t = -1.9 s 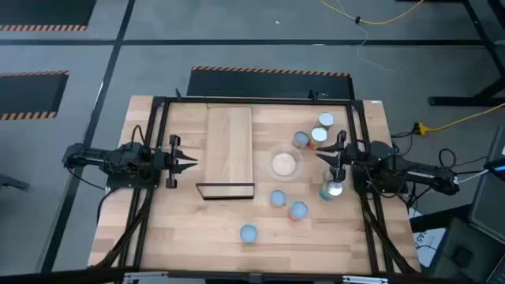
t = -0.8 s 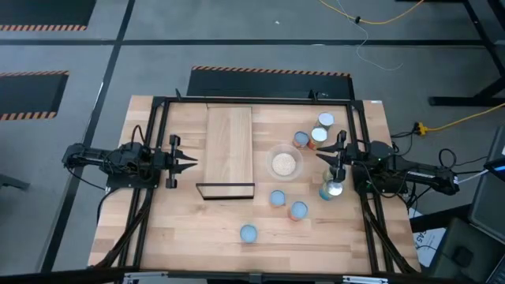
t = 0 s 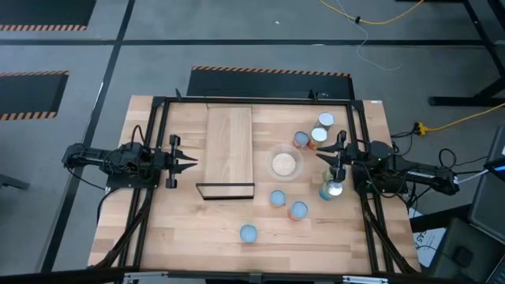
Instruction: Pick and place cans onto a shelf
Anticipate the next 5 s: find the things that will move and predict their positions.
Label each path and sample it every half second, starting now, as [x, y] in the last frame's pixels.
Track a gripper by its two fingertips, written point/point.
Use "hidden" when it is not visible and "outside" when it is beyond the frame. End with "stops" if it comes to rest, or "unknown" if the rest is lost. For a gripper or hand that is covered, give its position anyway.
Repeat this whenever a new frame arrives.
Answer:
robot's right gripper: [316, 154]/[317, 149] [317, 148]/[318, 143] [318, 147]/[321, 137] [317, 142]/[320, 131] [315, 143]/[319, 132] [314, 143]/[318, 132] [314, 144]/[317, 133] [313, 144]/[316, 136] [314, 143]/[316, 136] stops

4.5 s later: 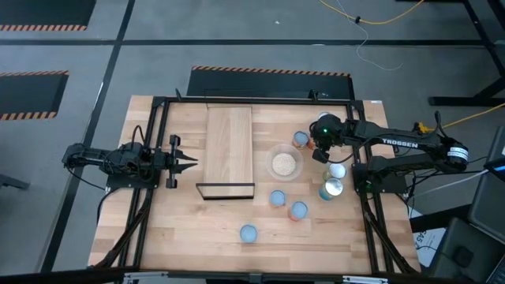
tall orange-labelled can: [316, 138] [315, 134] [314, 130] [312, 125] [294, 103] [256, 103] [244, 118] [240, 119] [242, 115] stops
robot's right gripper: [314, 142]/[316, 138] [315, 140]/[315, 140] [316, 139]/[316, 139] [314, 126]/[314, 126] [296, 105]/[296, 105] [256, 105]/[256, 105] [243, 121]/[243, 121] [240, 121]/[240, 121] [241, 115]/[241, 115] stops

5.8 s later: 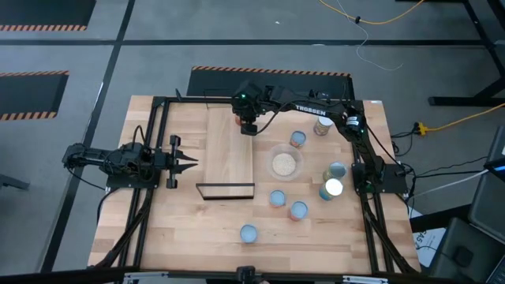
robot's left gripper: [198, 161]/[198, 164] [198, 161]/[198, 164] [198, 161]/[198, 164] [198, 161]/[198, 164] [193, 149]/[193, 153] [186, 132]/[188, 138] [202, 119]/[205, 125] [234, 103]/[237, 109] [247, 104]/[250, 108] [247, 107]/[249, 111] [248, 109]/[250, 113]
robot's right gripper: [240, 116]/[240, 113] [239, 117]/[240, 111] [247, 115]/[247, 108] [279, 130]/[279, 123] [306, 135]/[307, 128] stops

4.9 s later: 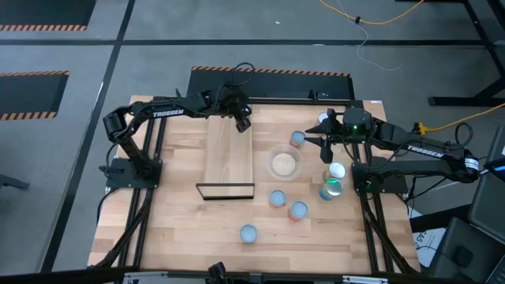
tall orange-labelled can: [242, 114] [242, 114] [242, 114] [239, 112] [236, 111] [231, 111] [221, 114] [217, 117] [217, 114] stops
robot's left gripper: [248, 108]/[250, 113] [246, 110]/[248, 115] [244, 112]/[246, 117] [245, 114]/[245, 115] [244, 114]/[244, 114] [233, 111]/[233, 111] [220, 116]/[220, 116] [219, 119]/[219, 119] [220, 116]/[220, 116] [219, 113]/[219, 115] [219, 112]/[219, 116]

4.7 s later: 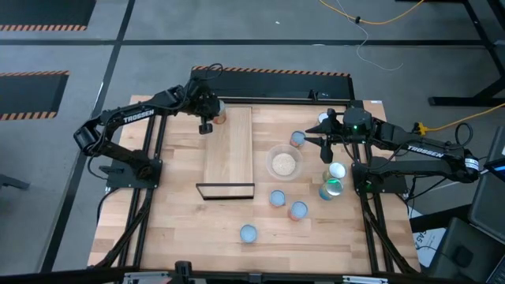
tall pale-labelled can: [324, 124] [324, 124] [324, 124] [324, 124] [324, 124] [324, 124] [323, 122] [321, 120] [319, 117] [301, 108] [269, 99]
robot's left gripper: [219, 113]/[219, 116] [219, 112]/[219, 116] [221, 108]/[221, 112] [214, 112]/[215, 116] [218, 124]/[218, 129] [218, 125]/[218, 130] [218, 125]/[218, 129] [218, 125]/[218, 129] [211, 129]/[211, 133] [207, 144]/[207, 148] [208, 147]/[208, 151]
robot's right gripper: [304, 139]/[305, 132] [304, 139]/[305, 132] [304, 139]/[305, 131] [309, 125]/[314, 116] [319, 122]/[326, 115] [319, 124]/[325, 118] [319, 125]/[324, 120] [321, 123]/[321, 123] [320, 120]/[320, 120] [307, 106]/[307, 106] [271, 98]/[271, 98]

